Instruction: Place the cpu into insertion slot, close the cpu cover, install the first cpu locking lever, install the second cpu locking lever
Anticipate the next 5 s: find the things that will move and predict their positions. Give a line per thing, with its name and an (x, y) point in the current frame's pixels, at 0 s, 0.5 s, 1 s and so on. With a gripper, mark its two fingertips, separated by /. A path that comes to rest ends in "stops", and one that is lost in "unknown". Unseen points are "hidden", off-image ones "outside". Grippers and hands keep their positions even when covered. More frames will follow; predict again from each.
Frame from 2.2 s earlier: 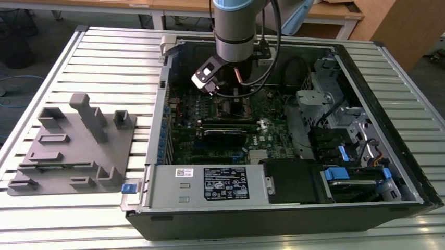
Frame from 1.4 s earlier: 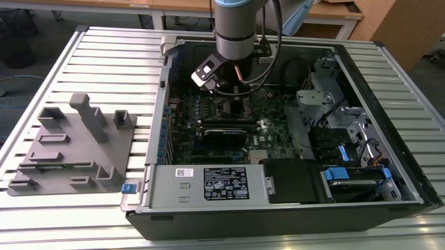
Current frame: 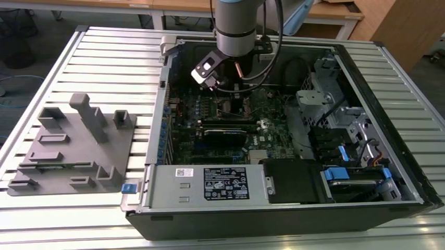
gripper: (235, 118)/(234, 106) (235, 115)/(234, 109) (235, 113)/(235, 111) (235, 112)/(235, 112) (234, 112)/(234, 112) (234, 112)/(234, 112) (233, 113)/(233, 113) (233, 113)/(233, 113) (234, 113)/(233, 113) (234, 110)/(234, 110) (234, 108)/(234, 107)

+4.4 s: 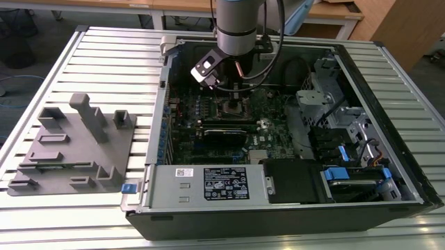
gripper: (234, 111)/(234, 111) (234, 108)/(234, 108) (235, 107)/(235, 106) (234, 107)/(234, 106) (233, 107)/(233, 107) (233, 107)/(233, 107) (233, 106)/(233, 106) (233, 105)/(233, 105) (233, 105)/(233, 105) (233, 103)/(233, 103) (234, 98)/(234, 98)

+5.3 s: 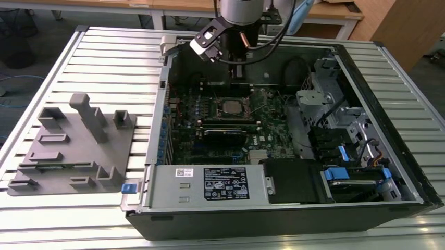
gripper: (235, 96)/(235, 96) (235, 96)/(235, 96) (236, 96)/(236, 96) (239, 96)/(239, 96) (239, 96)/(239, 96) (240, 96)/(240, 96) (242, 96)/(242, 96) stops

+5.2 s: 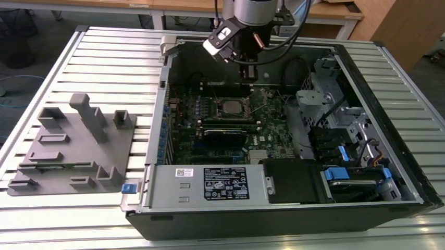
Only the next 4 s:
gripper: (244, 96)/(244, 96) (244, 96)/(244, 96) (244, 96)/(244, 96) (245, 96)/(245, 96) (252, 97)/(252, 96) (260, 97)/(260, 97) (267, 97)/(267, 97) (271, 97)/(271, 97) (274, 97)/(274, 97)

